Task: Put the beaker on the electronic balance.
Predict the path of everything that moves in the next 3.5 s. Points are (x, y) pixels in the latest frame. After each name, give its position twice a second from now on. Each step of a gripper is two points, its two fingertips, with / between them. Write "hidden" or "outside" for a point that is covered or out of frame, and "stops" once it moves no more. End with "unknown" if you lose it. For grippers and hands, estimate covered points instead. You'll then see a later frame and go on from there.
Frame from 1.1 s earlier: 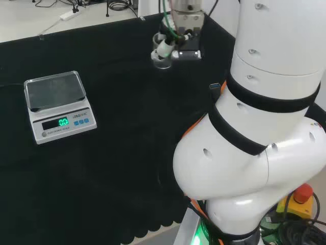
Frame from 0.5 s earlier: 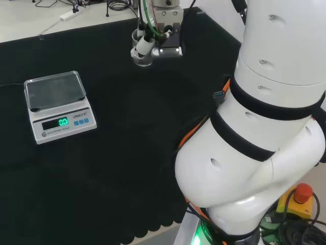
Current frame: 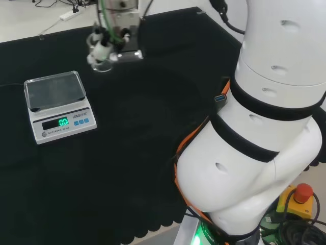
clear glass beaker: (100, 53) (80, 52) (67, 57) (46, 62) (50, 67) (53, 72) (57, 76) (58, 77)
robot gripper: (91, 60)/(102, 43) (71, 60)/(81, 42) (57, 65)/(67, 47) (37, 71)/(46, 52) (41, 75)/(49, 56) (46, 78)/(53, 60) (50, 80)/(56, 64) (47, 81)/(56, 61)

